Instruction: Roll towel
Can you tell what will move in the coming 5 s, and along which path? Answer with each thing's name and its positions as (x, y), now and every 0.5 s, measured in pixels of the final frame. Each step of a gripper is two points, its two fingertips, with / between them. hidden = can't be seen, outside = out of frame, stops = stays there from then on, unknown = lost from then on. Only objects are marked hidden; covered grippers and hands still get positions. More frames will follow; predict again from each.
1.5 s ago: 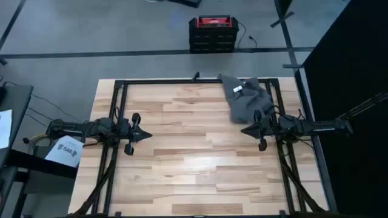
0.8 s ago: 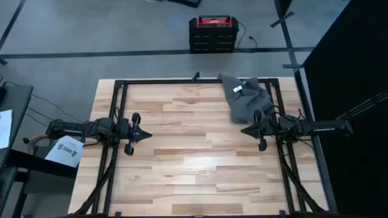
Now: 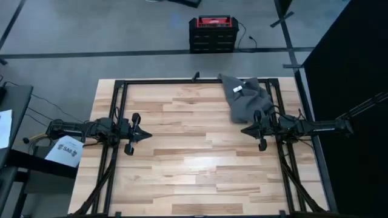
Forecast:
grey towel: (247, 101) (247, 101) (247, 101) (247, 101) (247, 101) (247, 101) (247, 101) (247, 101) (246, 100) (230, 97) (221, 121)
left gripper: (152, 134)/(152, 136) (152, 134)/(152, 135) (151, 133)/(151, 134) (156, 131)/(156, 132) (161, 129)/(161, 131) (163, 130)/(163, 131) (164, 131)/(164, 132) (165, 132)/(165, 133) (166, 125)/(166, 126) (175, 118)/(175, 119) (197, 115)/(197, 117)
right gripper: (241, 131)/(241, 130) (241, 130)/(241, 129) (241, 128)/(241, 127) (238, 112)/(239, 110) (235, 96)/(238, 92) (238, 95)/(242, 91) (242, 96)/(246, 93) (245, 98)/(251, 95) (234, 94)/(236, 92) (229, 91)/(229, 89) (239, 117)/(239, 115)

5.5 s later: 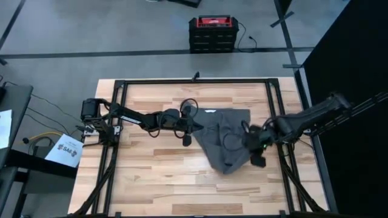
grey towel: (222, 134) (224, 141) (215, 131) (206, 125) (204, 124) (203, 125) (202, 127) (201, 128) (200, 128) (200, 131) (205, 144)
left gripper: (204, 126)/(204, 128) (218, 125)/(217, 128) (211, 120)/(210, 122) (203, 113)/(202, 116) (197, 90)/(197, 92) (191, 92)/(192, 95) (189, 97)/(190, 100) (189, 98)/(190, 101) (190, 96)/(190, 99) (186, 91)/(186, 93) (185, 90)/(186, 93)
right gripper: (242, 145)/(241, 142) (244, 167)/(242, 165) (244, 167)/(242, 164) (244, 162)/(242, 159) (242, 160)/(241, 157) (234, 135)/(232, 128) (225, 107)/(228, 100) (222, 103)/(224, 100) (222, 116)/(223, 113) (227, 157)/(226, 155) (237, 189)/(235, 187)

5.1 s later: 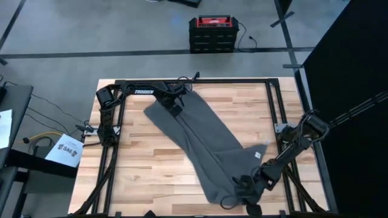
grey towel: (207, 147) (203, 147) (200, 147) (197, 147) (195, 151) (195, 152) (194, 148) (195, 140) stops
left gripper: (185, 90)/(186, 93) (179, 104)/(178, 110) (174, 119)/(170, 128) (158, 139)/(156, 142) (146, 154)/(145, 156) (156, 131)/(152, 139) (155, 134)/(154, 137) stops
right gripper: (239, 195)/(237, 193) (245, 190)/(242, 186) (251, 184)/(248, 179) (242, 159)/(238, 154) (243, 152)/(241, 150) (234, 150)/(232, 145) (234, 142)/(233, 140) (228, 136)/(227, 133) (198, 154)/(197, 147) (187, 165)/(186, 160) (190, 174)/(188, 172)

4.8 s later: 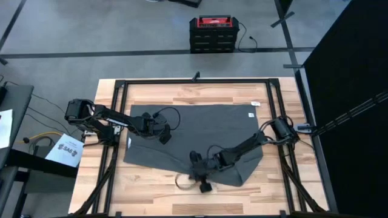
grey towel: (195, 141) (195, 145) (194, 147) (190, 146) (190, 147) (191, 148) (192, 149) (198, 149) stops
left gripper: (158, 133)/(156, 136) (158, 133)/(157, 136) (157, 132)/(156, 135) (154, 131)/(152, 134) (153, 141)/(150, 145) (151, 152)/(148, 156) (148, 162)/(144, 167) (138, 176)/(136, 177) (146, 173)/(143, 176) (152, 179)/(146, 183) (155, 180)/(149, 185)
right gripper: (192, 174)/(190, 172) (187, 174)/(185, 171) (187, 179)/(185, 176) (195, 186)/(193, 183) (202, 177)/(200, 173) (209, 167)/(206, 163) (215, 160)/(213, 155) (222, 158)/(221, 156) stops

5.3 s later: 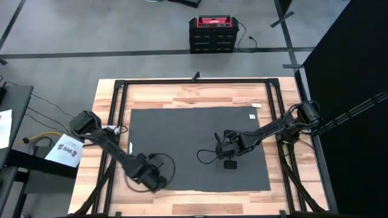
grey towel: (198, 148) (198, 149) (198, 148) (196, 147) (193, 145) (194, 146) (194, 147) (194, 147) (193, 147) (192, 146) (189, 145)
left gripper: (156, 180)/(150, 185) (140, 193)/(137, 195) (146, 178)/(141, 182) (150, 160)/(146, 163) (151, 147)/(150, 149) (151, 150)/(149, 153) (151, 152)/(149, 154) (152, 150)/(150, 154) (156, 147)/(153, 151) (161, 145)/(157, 151) (173, 152)/(170, 156)
right gripper: (221, 155)/(220, 153) (221, 153)/(220, 151) (221, 153)/(220, 150) (234, 150)/(232, 146) (248, 148)/(245, 142) (256, 150)/(252, 144) (257, 148)/(254, 144) (254, 145)/(253, 143) (251, 143)/(249, 141) (247, 142)/(246, 139) (241, 141)/(240, 139)

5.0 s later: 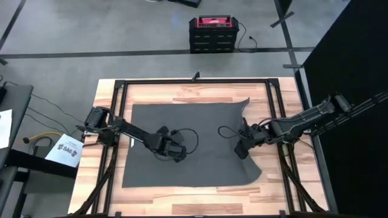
grey towel: (189, 145) (198, 145) (201, 148) (193, 150) (185, 150) stops
left gripper: (173, 152)/(170, 156) (192, 154)/(190, 158) (196, 160)/(193, 165) (177, 170)/(173, 175) (160, 178)/(155, 183) (159, 177)/(155, 181) (158, 177)/(154, 180) (156, 177)/(153, 180) (158, 178)/(155, 182) (164, 180)/(159, 186) (175, 172)/(171, 178)
right gripper: (241, 141)/(240, 139) (237, 136)/(236, 134) (231, 134)/(230, 132) (207, 134)/(206, 132) (172, 135)/(171, 132) (174, 139)/(174, 135) (179, 147)/(178, 141) (181, 159)/(180, 153) (184, 166)/(183, 161) (199, 168)/(198, 162) (201, 166)/(200, 163)

